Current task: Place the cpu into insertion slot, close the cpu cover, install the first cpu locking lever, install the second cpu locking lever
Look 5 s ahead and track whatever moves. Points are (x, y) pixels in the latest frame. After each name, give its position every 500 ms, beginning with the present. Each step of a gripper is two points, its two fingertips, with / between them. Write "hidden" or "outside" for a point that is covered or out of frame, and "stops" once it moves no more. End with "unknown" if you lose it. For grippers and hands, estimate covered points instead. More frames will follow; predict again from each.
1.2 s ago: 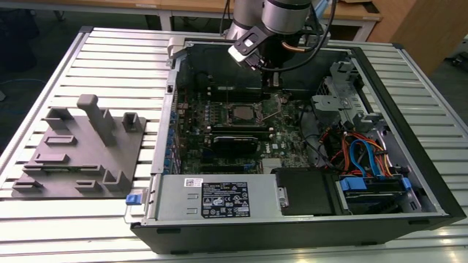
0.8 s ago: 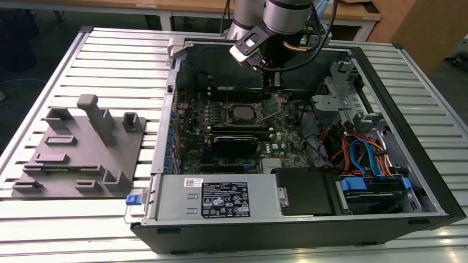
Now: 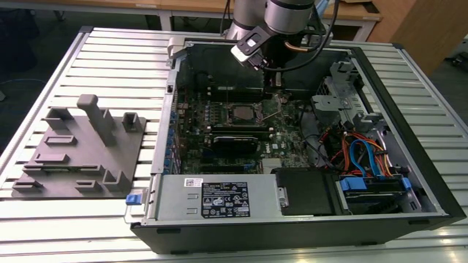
gripper: (265, 103)/(265, 103) (266, 103)/(266, 103) (267, 103)/(267, 103) (269, 103)/(269, 103) (271, 103)/(271, 103) (273, 102)/(273, 102) (274, 102)/(274, 102) (275, 102)/(275, 102) (276, 102)/(276, 102) (278, 102)/(278, 102) (281, 102)/(281, 102)

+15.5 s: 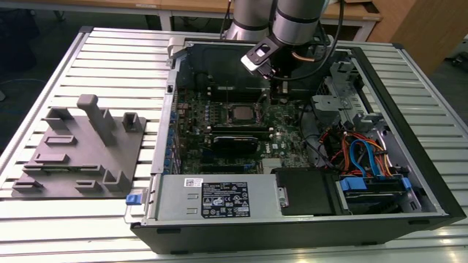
metal CPU socket cover: (263, 104) (263, 104) (262, 104) (262, 104) (261, 104) (261, 104) (261, 104) (260, 104) (260, 104) (259, 104) (252, 107)

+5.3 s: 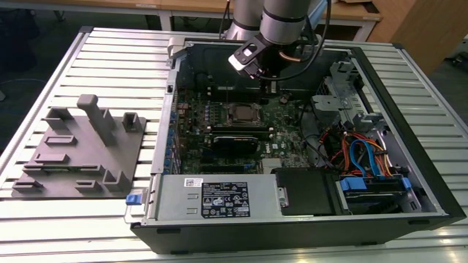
gripper: (262, 108)/(262, 108) (259, 108)/(259, 108) (254, 108)/(254, 108) (248, 109)/(248, 109) (244, 110)/(244, 110) (240, 112)/(240, 111) (236, 113)/(236, 113) (233, 115)/(233, 114) stops

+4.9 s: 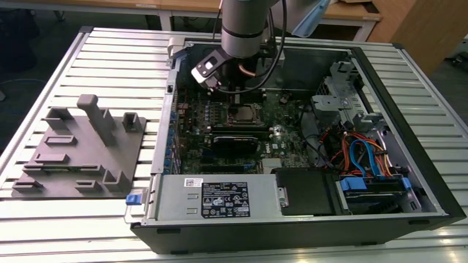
gripper: (233, 116)/(233, 116) (233, 115)/(233, 115) (235, 115)/(235, 115) (241, 115)/(241, 115) (243, 116)/(243, 116) (243, 117)/(243, 117) (243, 117)/(243, 117) (243, 117)/(243, 117) (243, 117)/(243, 117) (244, 115)/(244, 115) (244, 112)/(244, 112)

